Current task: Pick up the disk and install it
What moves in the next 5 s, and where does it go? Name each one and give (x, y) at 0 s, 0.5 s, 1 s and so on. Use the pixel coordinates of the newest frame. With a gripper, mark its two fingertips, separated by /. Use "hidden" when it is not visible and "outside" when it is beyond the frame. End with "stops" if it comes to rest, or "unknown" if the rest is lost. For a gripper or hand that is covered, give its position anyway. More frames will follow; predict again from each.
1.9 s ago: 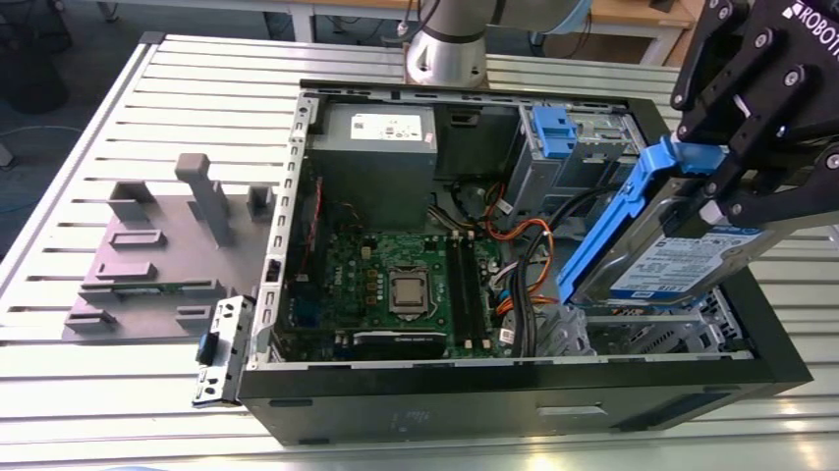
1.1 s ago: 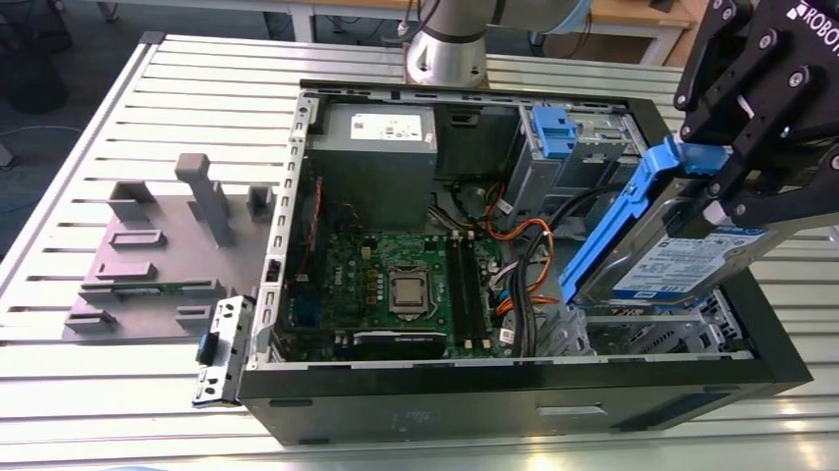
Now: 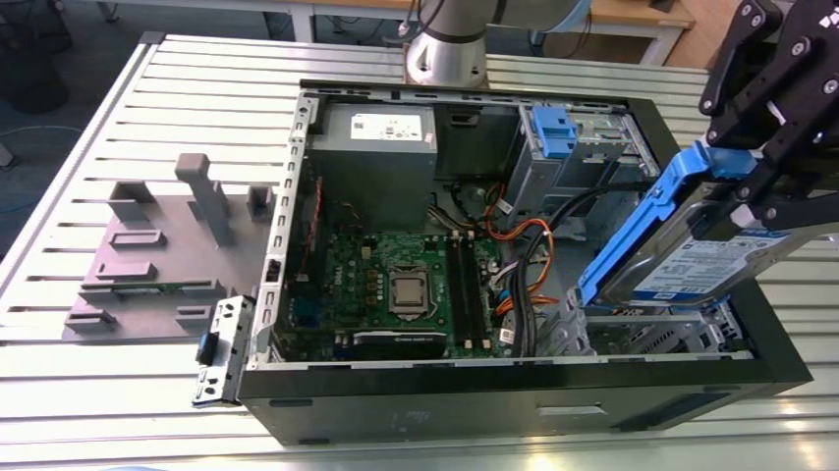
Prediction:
hard disk in blue caddy: (711, 242) (713, 242) (715, 242) (716, 242) (718, 243) (721, 244) (726, 245) (738, 247) (745, 250) stops
gripper: (690, 195)/(706, 230) (692, 195)/(708, 230) (693, 195)/(709, 231) (695, 195)/(711, 231) (697, 196)/(714, 231) (699, 196)/(715, 231) (702, 197)/(718, 232) (710, 199)/(727, 234) (722, 202)/(739, 237) (730, 205)/(748, 239) (731, 205)/(749, 240)

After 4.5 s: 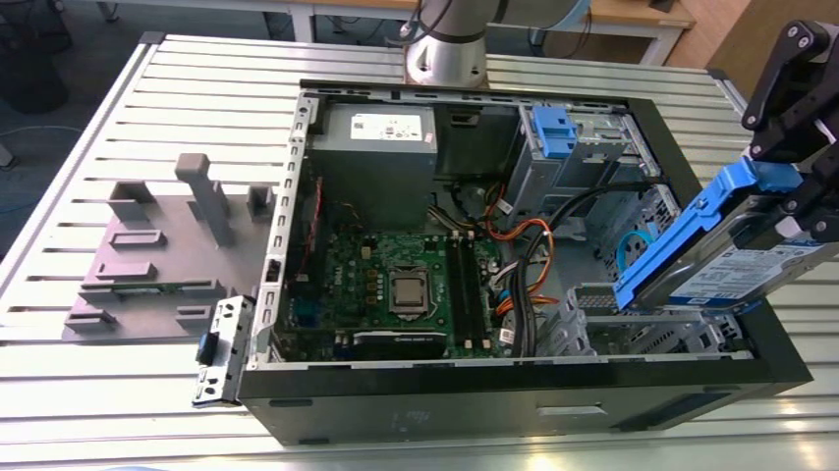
hard disk in blue caddy: (751, 251) (749, 251) (747, 251) (745, 251) (743, 251) (741, 251) (739, 251) (736, 251) (732, 251) (723, 251) (716, 251)
gripper: (730, 205)/(748, 239) (731, 205)/(749, 240) (731, 206)/(748, 240) (722, 205)/(739, 240) (722, 205)/(739, 240) (720, 205)/(737, 240) (719, 205)/(735, 240) (716, 205)/(733, 240) (711, 206)/(728, 240) (702, 206)/(718, 241) (697, 204)/(712, 239)

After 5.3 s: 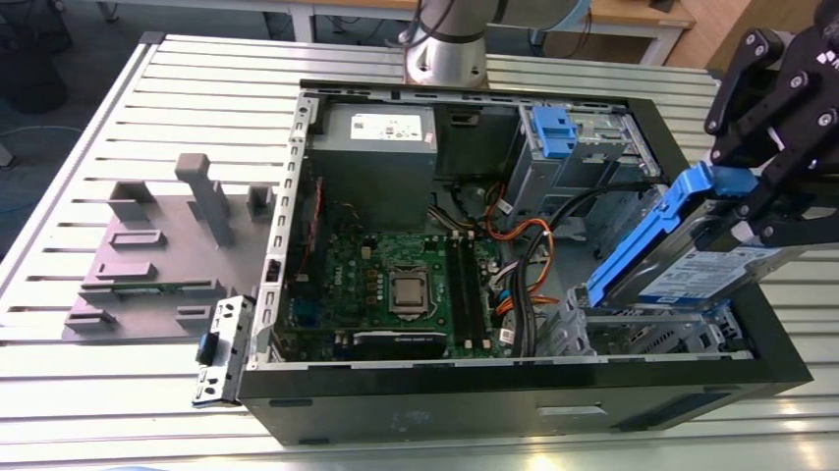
hard disk in blue caddy: (713, 253) (709, 256) (705, 257) (701, 256) (697, 255) (693, 253) stops
gripper: (694, 207)/(709, 242) (690, 211)/(704, 245) (687, 213)/(701, 247) (684, 212)/(697, 245) (681, 211)/(694, 244) (677, 209)/(690, 241) (674, 210)/(688, 242) (672, 208)/(686, 240) (669, 206)/(683, 237) (669, 210)/(683, 241) (671, 216)/(685, 247)

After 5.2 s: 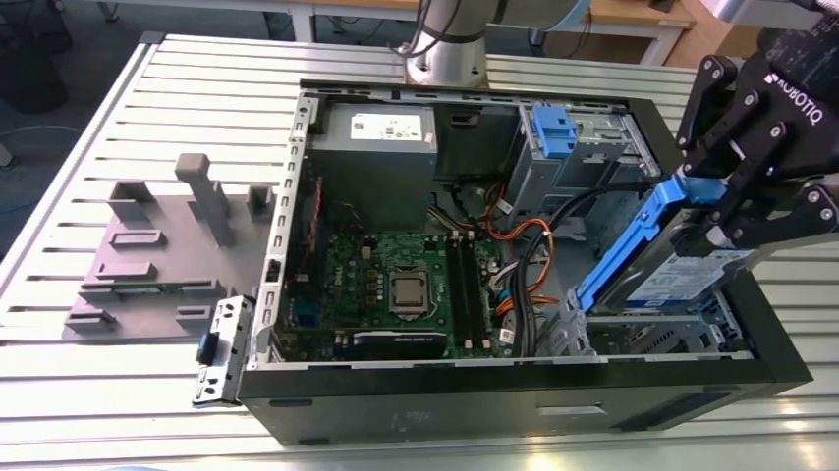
hard disk in blue caddy: (690, 258) (690, 258) (688, 259) (684, 262) (682, 264) (680, 266) (678, 268) (676, 270) stops
gripper: (672, 217)/(687, 248) (673, 217)/(688, 248) (671, 219)/(686, 250) (668, 223)/(682, 253) (665, 226)/(679, 256) (664, 227)/(678, 258) (663, 228)/(677, 259) (660, 231)/(674, 261) stops

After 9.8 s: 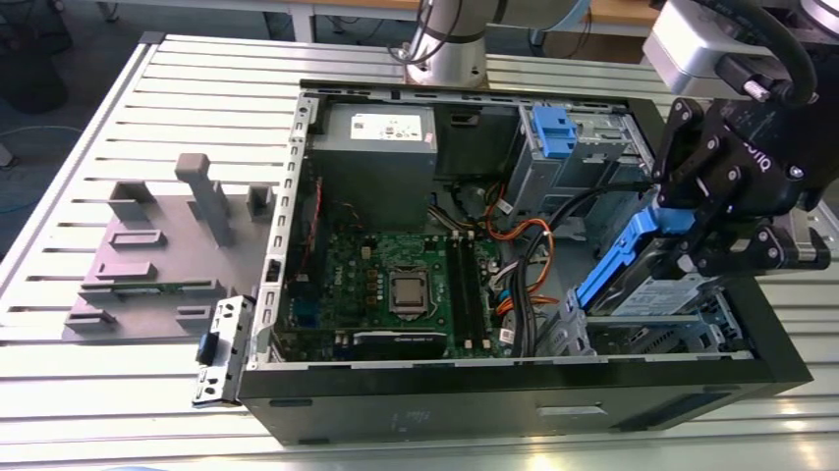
hard disk in blue caddy: (665, 280) (665, 281) (644, 300) (611, 332) stops
gripper: (650, 242)/(663, 272) (650, 243)/(663, 272) (650, 243)/(662, 272) (648, 238)/(665, 276) (649, 241)/(664, 275) (653, 251)/(658, 265) (655, 257)/(656, 258) stops

